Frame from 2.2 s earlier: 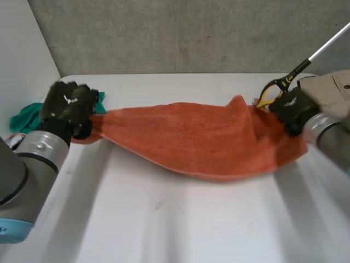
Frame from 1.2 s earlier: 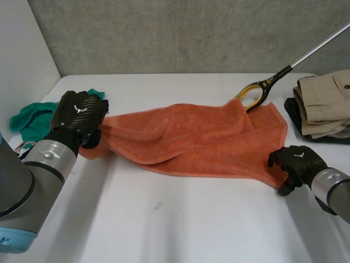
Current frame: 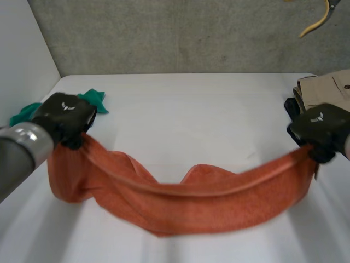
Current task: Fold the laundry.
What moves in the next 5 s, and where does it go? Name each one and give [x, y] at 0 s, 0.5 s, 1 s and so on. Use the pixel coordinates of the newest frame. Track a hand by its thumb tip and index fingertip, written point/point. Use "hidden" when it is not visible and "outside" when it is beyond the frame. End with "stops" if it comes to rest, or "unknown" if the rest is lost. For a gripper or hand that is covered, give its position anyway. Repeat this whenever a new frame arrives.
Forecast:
orange towel: [180, 192] [196, 53] [190, 120] [192, 148] [194, 148] [194, 146] [194, 146] [196, 148] [198, 151] [198, 153] [189, 153]
yellow and black reacher tool: [322, 14] hidden [300, 71] [293, 50] [301, 36] [334, 59] hidden hidden hidden hidden hidden
left robot hand: [83, 137]/[92, 122] outside [98, 156]/[103, 144] [102, 133]/[108, 121] [116, 110]/[125, 91] [112, 100]/[121, 53] [115, 125]/[126, 74] [123, 131]/[137, 78] [132, 129]/[147, 75] [141, 129]/[157, 75] [154, 139]/[168, 88]
right robot hand: [311, 153]/[298, 141] [328, 31]/[324, 24] [288, 139]/[280, 127] [293, 147]/[283, 134] [286, 122]/[279, 103] [291, 139]/[279, 103] [297, 169]/[287, 147] [275, 170]/[262, 144] [246, 164]/[229, 127] [222, 158]/[202, 112] [215, 153]/[200, 107]

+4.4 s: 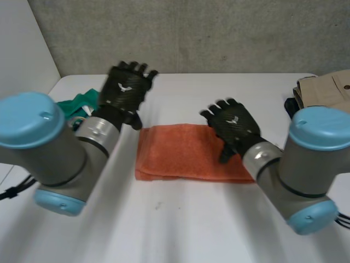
orange towel: [200, 153] [191, 153] [182, 153] [178, 152] [177, 150] [176, 148] [254, 56] [322, 78] [334, 90] stops
left robot hand: [138, 127]/[155, 72] [152, 137]/[166, 85] [165, 147]/[177, 98] [172, 149]/[190, 101] [175, 146]/[204, 96] [178, 143]/[218, 91] [182, 101]/[224, 35] [189, 109]/[229, 44] [195, 115]/[237, 47] [183, 90]/[220, 34] [98, 54]/[111, 34]
right robot hand: [223, 159]/[202, 113] [217, 154]/[200, 108] [210, 148]/[198, 103] [201, 151]/[190, 111] [190, 159]/[178, 126] [180, 167]/[166, 142] [263, 60]/[258, 40] outside outside outside outside

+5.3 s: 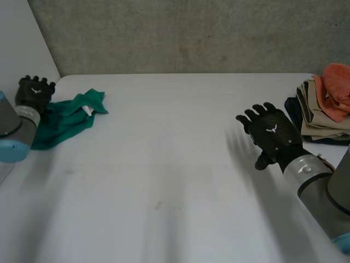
green towel: [57, 119] [66, 92] [180, 138] [191, 169] [194, 163] [207, 133] [220, 104] [226, 113] [215, 86] [204, 90] [173, 113]
yellow and black reacher tool: hidden hidden hidden hidden hidden hidden hidden [318, 30] [285, 59] [282, 59] [265, 60]
left robot hand: [49, 112]/[53, 84] [52, 58]/[56, 45] [167, 103]/[174, 77] [151, 128]/[167, 88] [150, 161]/[173, 132] outside outside [142, 103]/[149, 56] [175, 162]/[177, 124] [152, 108]/[154, 93] [101, 112]/[108, 90]
right robot hand: [259, 167]/[238, 117] [262, 170]/[242, 121] [284, 162]/[270, 112] [275, 181]/[260, 136] [256, 163]/[245, 139] [280, 82]/[269, 69] [304, 0]/[293, 0] [256, 56]/[244, 34] outside outside [256, 101]/[241, 78]

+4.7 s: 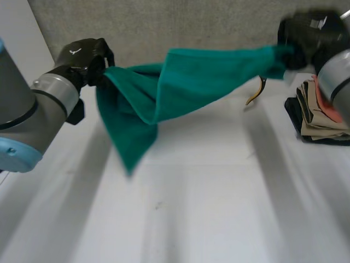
green towel: [175, 90] [172, 124] [166, 149] [150, 136] [136, 125] [136, 125] [136, 125] [136, 125] [138, 125] [154, 127] [170, 128]
yellow and black reacher tool: [287, 58] [255, 61] [217, 61] hidden hidden hidden hidden hidden [343, 57] [343, 48] [343, 38]
left robot hand: [106, 78]/[112, 67] [99, 128]/[106, 101] [90, 174]/[99, 133] [81, 160]/[90, 119] [73, 145]/[82, 103] [77, 138]/[87, 93] [82, 133]/[93, 85] [88, 138]/[100, 91] [93, 144]/[106, 96] [111, 145]/[120, 111] [130, 146]/[134, 127]
right robot hand: [287, 61]/[281, 45] [242, 119]/[222, 94] [199, 174]/[168, 142] [219, 162]/[196, 128] [236, 147]/[219, 111] [197, 133]/[179, 105] [163, 114]/[143, 90] [166, 120]/[146, 98] [169, 144]/[153, 129] [170, 109]/[157, 95] [172, 74]/[162, 62]

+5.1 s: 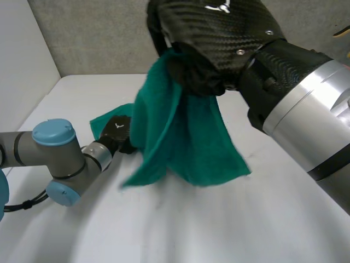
green towel: [175, 129] [171, 142] [168, 156] [148, 139] [131, 150] [124, 138] [123, 125] [133, 124] [145, 130] [158, 138] [172, 133]
yellow and black reacher tool: [343, 36] [323, 51] [302, 67] [232, 41] [297, 16] hidden hidden hidden hidden hidden hidden
left robot hand: [136, 147]/[138, 131] [112, 156]/[119, 124] [88, 164]/[99, 116] [97, 177]/[100, 156] [62, 110]/[61, 98] [55, 86]/[54, 73] [67, 81]/[67, 67] [92, 71]/[92, 57] [102, 73]/[101, 58] [100, 92]/[99, 78] [114, 113]/[114, 98]
right robot hand: [172, 65]/[163, 52] [211, 107]/[197, 80] [249, 149]/[231, 107] [247, 183]/[226, 140] [229, 172]/[209, 126] [211, 143]/[197, 111] [208, 122]/[200, 97] [203, 159]/[190, 119] [207, 159]/[195, 121] [220, 125]/[213, 106] [227, 126]/[217, 107]

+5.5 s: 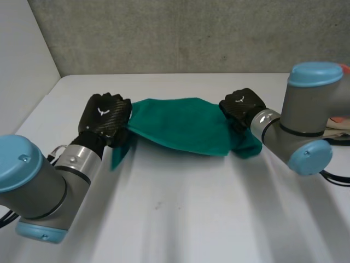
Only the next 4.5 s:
green towel: [185, 129] [188, 137] [191, 145] [194, 153] [188, 161] [186, 165] [173, 130] [182, 84] [182, 104] [187, 136]
left robot hand: [127, 133]/[130, 117] [127, 133]/[130, 118] [127, 134]/[130, 118] [127, 134]/[130, 119] [129, 139]/[132, 125] [130, 143]/[133, 129] [90, 92]/[89, 80] [70, 30]/[70, 16] [87, 100]/[90, 86] [101, 144]/[105, 129]
right robot hand: [234, 127]/[222, 108] [246, 122]/[233, 104] [257, 117]/[243, 100] [269, 112]/[254, 96] [262, 140]/[252, 117] [252, 164]/[247, 140] [286, 130]/[274, 110] [295, 57]/[287, 38] [271, 105]/[261, 87] [268, 169]/[257, 142]

